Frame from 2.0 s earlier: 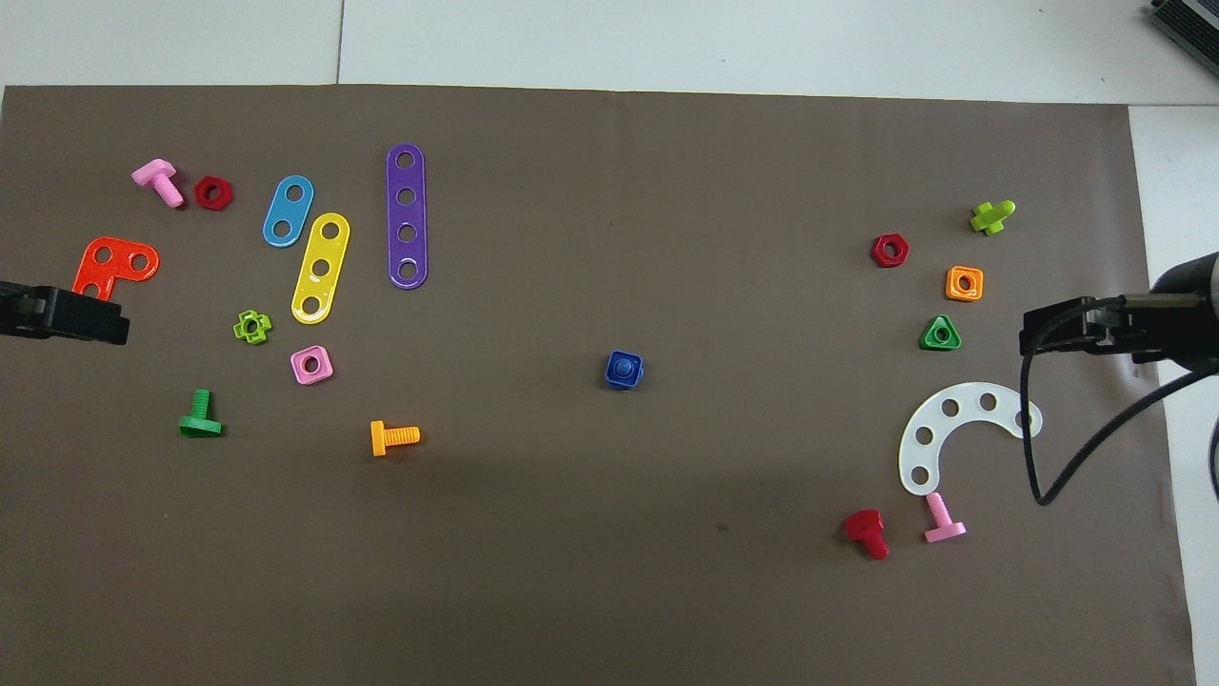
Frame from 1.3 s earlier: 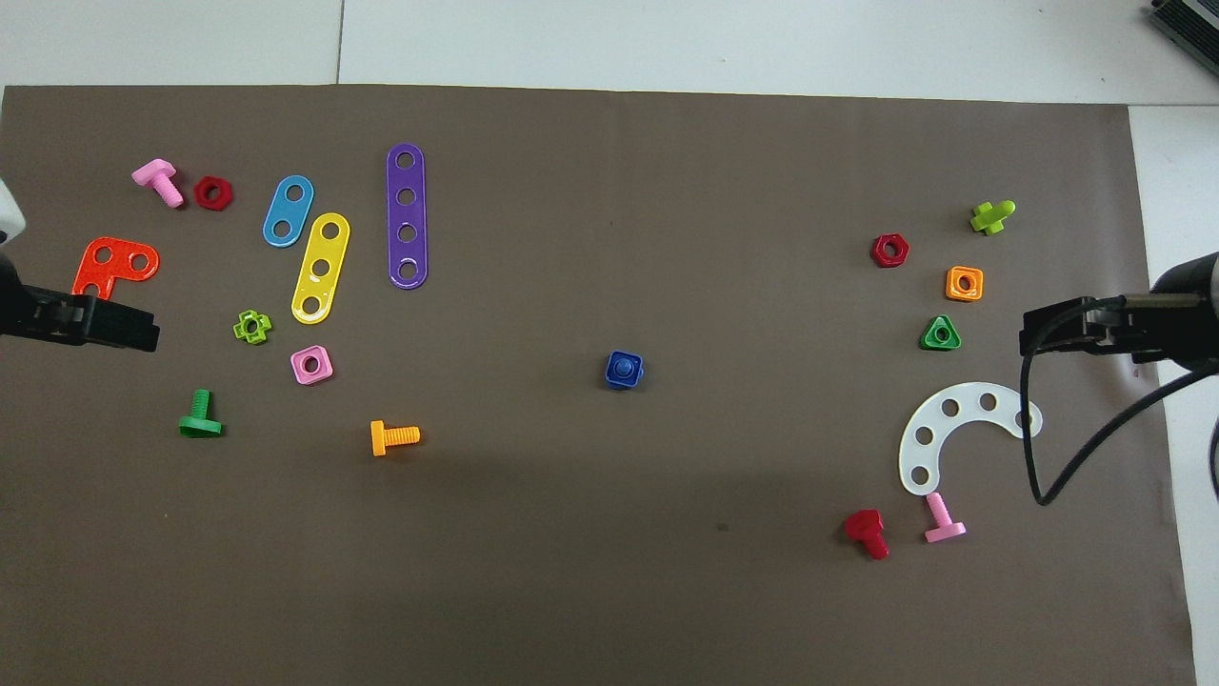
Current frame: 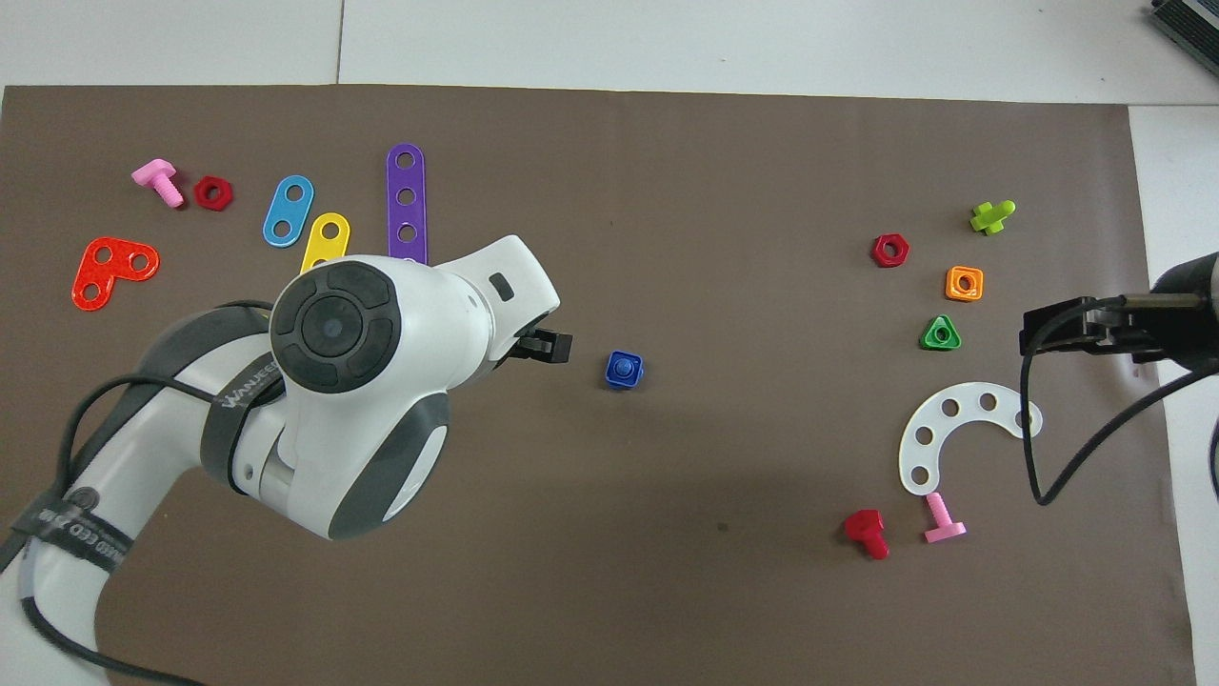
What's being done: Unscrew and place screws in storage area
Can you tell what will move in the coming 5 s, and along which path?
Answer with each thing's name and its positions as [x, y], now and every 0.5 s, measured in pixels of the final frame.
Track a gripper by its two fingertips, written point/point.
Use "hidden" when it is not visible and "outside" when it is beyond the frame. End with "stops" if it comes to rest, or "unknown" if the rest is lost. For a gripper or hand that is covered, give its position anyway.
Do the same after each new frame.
blue square nut: [623, 370] [623, 370] hidden hidden hidden hidden hidden hidden hidden [493, 313] [446, 333]
robot's left gripper: [547, 336]/[471, 320] [606, 346]/[539, 332] [636, 364]/[573, 352] [656, 387]/[600, 374] [648, 386]/[605, 376] [641, 380]/[610, 373] [644, 373]/[613, 367] [638, 362]/[606, 356] [616, 349]/[581, 344] [526, 325]/[493, 323] [429, 341]/[397, 337]

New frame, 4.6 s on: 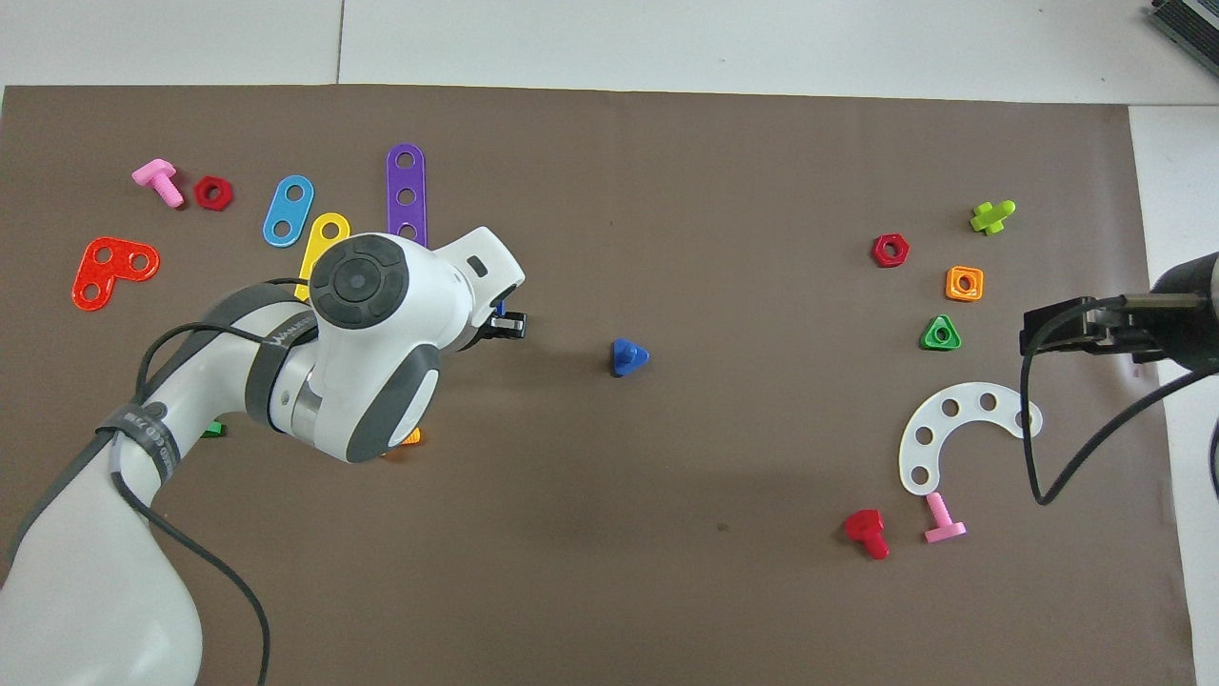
blue square nut: [493, 313] [435, 338] [396, 355] stops
robot's left gripper: [503, 324]/[471, 321] [419, 348]/[387, 345] [406, 361]/[351, 353] [340, 295]/[259, 287] [177, 262]/[75, 246] [73, 295]/outside [70, 307]/outside [71, 313]/outside [61, 314]/outside stops
robot's right gripper: [1136, 349]/[1029, 343] [1136, 349]/[1029, 343] [1136, 349]/[1029, 343] [1136, 349]/[1029, 343] [1136, 349]/[1029, 343] [1136, 349]/[1029, 343] [1127, 339]/[1020, 334] [807, 306]/[722, 299] [657, 333]/[587, 334] [649, 341]/[604, 343] [644, 349]/[616, 349]

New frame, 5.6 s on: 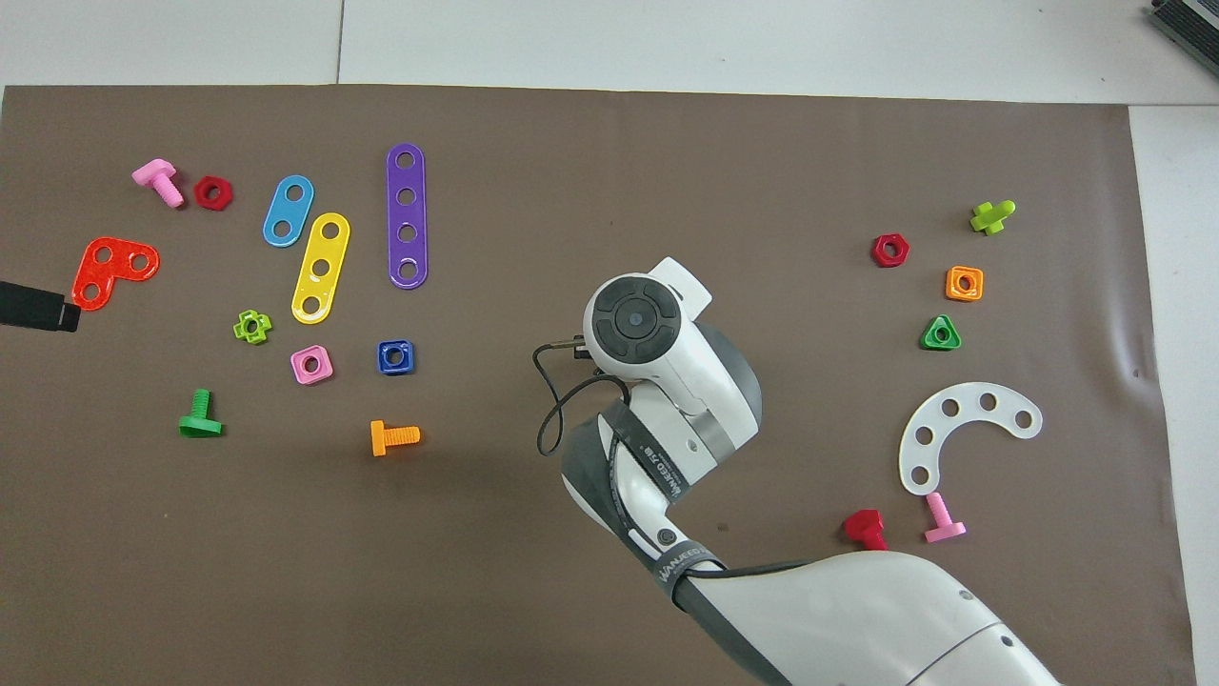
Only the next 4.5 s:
blue triangle-head screw: hidden [670, 330] [754, 319] [851, 329] [877, 339] stops
robot's right gripper: [638, 351]/[625, 352] [674, 320]/[660, 320] [763, 310]/[748, 309] [863, 317]/[850, 316] [886, 327]/[872, 328] [902, 328]/[876, 329] [1002, 277]/[921, 269] [1138, 321]/[1036, 306] [1185, 352]/[1070, 352] [1163, 351]/[1051, 347]

